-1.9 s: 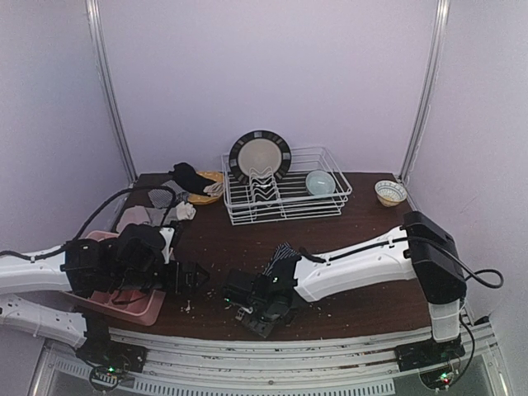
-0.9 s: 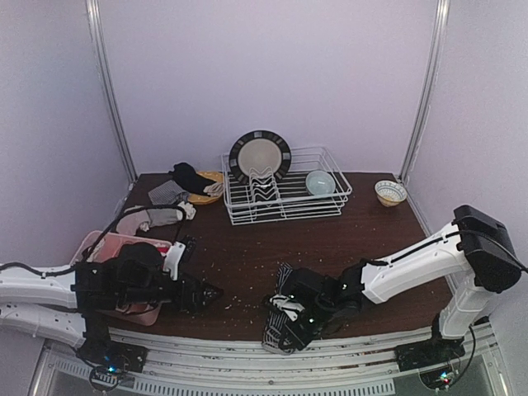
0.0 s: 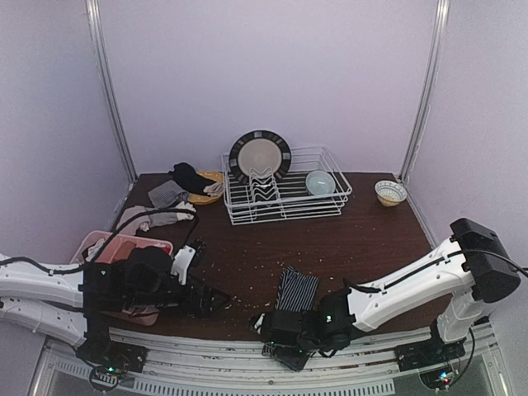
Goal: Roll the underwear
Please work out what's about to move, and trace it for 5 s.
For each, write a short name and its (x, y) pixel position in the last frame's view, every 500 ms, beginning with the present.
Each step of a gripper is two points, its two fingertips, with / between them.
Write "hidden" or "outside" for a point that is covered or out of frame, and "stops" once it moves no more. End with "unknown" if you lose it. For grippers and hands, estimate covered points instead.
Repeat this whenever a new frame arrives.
dark striped underwear: (292, 308) (294, 308) (295, 302) (297, 299) (297, 300) (297, 300) (297, 300) (298, 299) (299, 299) (298, 294) (295, 286)
left gripper: (230, 300)/(230, 296) (232, 299)/(232, 295) (250, 323)/(247, 299) (270, 340)/(267, 304) (284, 343)/(285, 312) (290, 342)/(292, 323) (292, 336)/(294, 328) (291, 330)/(293, 325) (291, 318)/(294, 315) (288, 310)/(291, 308) (285, 303)/(289, 300)
right gripper: (276, 349)/(282, 352) (286, 343)/(292, 346) (286, 333)/(291, 336) (288, 331)/(294, 333) (293, 335)/(299, 337) (293, 335)/(299, 337) (300, 328)/(306, 332) (313, 315)/(320, 322) (310, 314)/(316, 322) (302, 315)/(309, 323) (294, 312)/(303, 322)

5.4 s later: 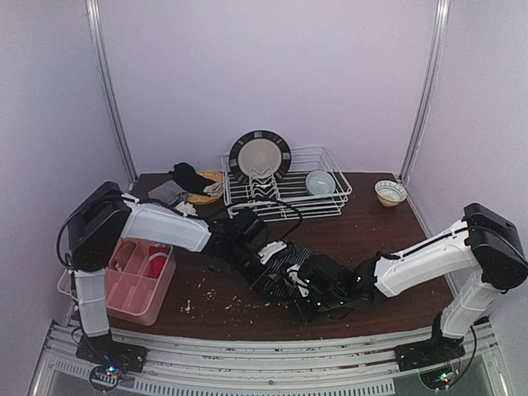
dark striped underwear: (285, 274) (285, 272) (281, 271) (280, 271) (280, 270) (282, 267) (294, 282) (317, 314) stops
left gripper: (282, 296)/(286, 293) (284, 295)/(288, 291) (277, 279)/(281, 274) (247, 252)/(248, 248) (218, 245)/(218, 241) (218, 252)/(218, 249) (230, 277)/(230, 270) (256, 360)/(259, 330) (292, 359)/(307, 355) (304, 354)/(320, 355) (316, 349)/(329, 351)
right gripper: (290, 304)/(298, 314) (288, 295)/(295, 305) (290, 294)/(296, 303) (272, 295)/(281, 302) (264, 298)/(272, 304) (268, 294)/(275, 300) (285, 305)/(292, 310) (314, 340)/(320, 344) (317, 338)/(322, 342) (320, 338)/(325, 341) (322, 337)/(327, 340)

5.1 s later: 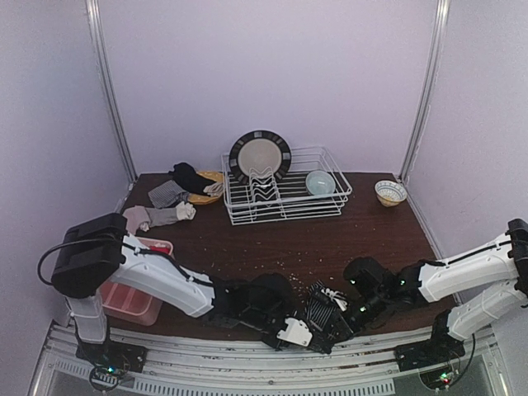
dark striped underwear: (321, 315) (317, 313) (313, 311) (312, 308) (313, 307) (316, 305) (320, 301) (323, 299) (326, 298) (332, 298) (331, 305)
left gripper: (318, 348)/(330, 351) (309, 340)/(318, 339) (298, 330)/(303, 326) (299, 325)/(303, 322) (300, 323)/(305, 321) (299, 320)/(305, 317) (297, 316)/(304, 312) (296, 320)/(303, 305) (295, 325)/(304, 298) (318, 323)/(322, 310) (315, 325)/(319, 316)
right gripper: (323, 337)/(328, 340) (328, 320)/(333, 324) (335, 300)/(339, 306) (334, 313)/(340, 319) (320, 325)/(328, 331) (313, 326)/(322, 333) (316, 321)/(324, 329) (320, 316)/(326, 323) (325, 312)/(329, 318) (328, 313)/(332, 318) (336, 310)/(340, 316)

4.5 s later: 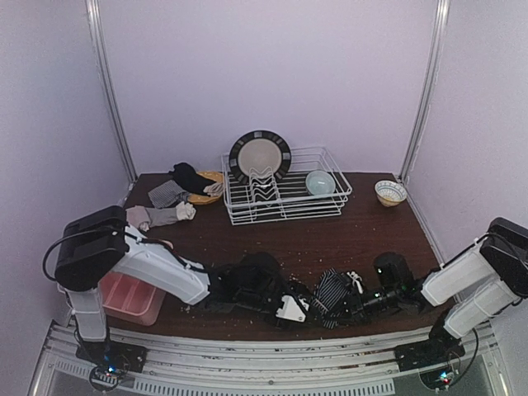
dark striped underwear: (332, 298) (331, 305) (330, 311) (329, 317) (329, 321) (329, 321) (328, 321) (329, 322) (331, 323) (337, 324) (337, 324)
left gripper: (318, 323)/(322, 310) (315, 325)/(319, 315) (312, 326)/(317, 321) (312, 329)/(317, 325) (314, 332)/(319, 329) (313, 332)/(319, 329) (309, 331)/(315, 328) (288, 325)/(296, 321) (276, 320)/(285, 313) (312, 329)/(320, 307) (328, 347)/(334, 316)
right gripper: (328, 313)/(332, 318) (336, 310)/(339, 316) (344, 307)/(347, 314) (346, 311)/(349, 319) (338, 324)/(343, 333) (331, 329)/(338, 337) (328, 331)/(336, 338) (329, 329)/(336, 336) (331, 328)/(337, 334) (338, 328)/(342, 334) (338, 328)/(343, 334)

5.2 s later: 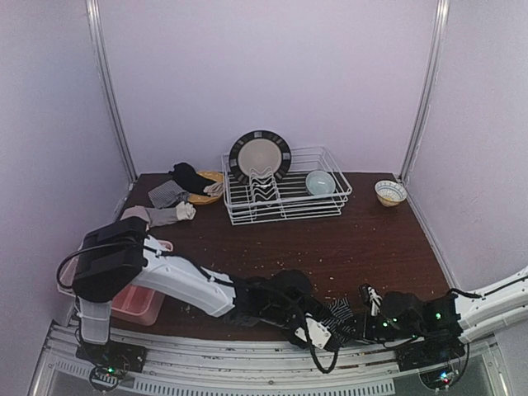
dark striped underwear: (337, 323) (327, 314) (300, 307) (277, 303) (278, 305) (281, 305) (286, 307) (286, 312) (286, 313) (284, 314) (282, 317)
left gripper: (337, 346)/(340, 324) (325, 337)/(328, 318) (300, 329)/(302, 312) (275, 323)/(276, 307) (274, 323)/(275, 309) (272, 317)/(275, 311) (269, 315)/(273, 311) (269, 322)/(275, 320) (269, 324)/(275, 322) (268, 324)/(275, 322) (258, 329)/(268, 328)
right gripper: (337, 328)/(342, 333) (329, 324)/(334, 330) (303, 312)/(308, 319) (281, 301)/(285, 309) (282, 302)/(286, 310) (288, 304)/(293, 315) (308, 304)/(311, 312) (307, 319)/(316, 326) (293, 330)/(306, 336) (290, 332)/(300, 337) (287, 334)/(297, 339)

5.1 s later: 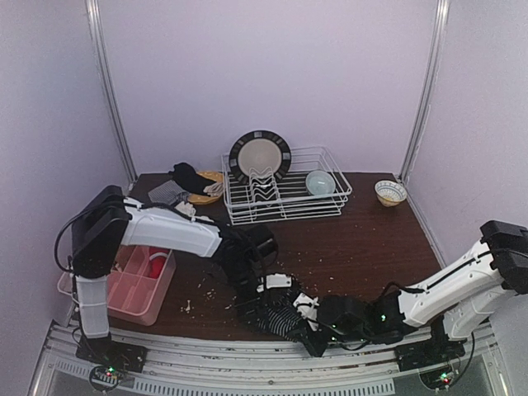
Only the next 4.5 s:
dark striped underwear: (281, 318) (283, 318) (285, 318) (286, 320) (287, 320) (289, 319) (292, 315) stops
left gripper: (256, 330)/(267, 329) (259, 330)/(269, 315) (262, 331)/(271, 301) (247, 336)/(257, 316) (260, 332)/(274, 312) (275, 325)/(288, 309) (283, 317)/(290, 310) stops
right gripper: (287, 334)/(297, 339) (293, 330)/(299, 336) (298, 325)/(301, 333) (297, 327)/(301, 332) (301, 326)/(304, 331) (302, 326)/(305, 331) (307, 322)/(310, 328) (309, 318)/(313, 326) (305, 314)/(310, 326) (297, 318)/(304, 331)

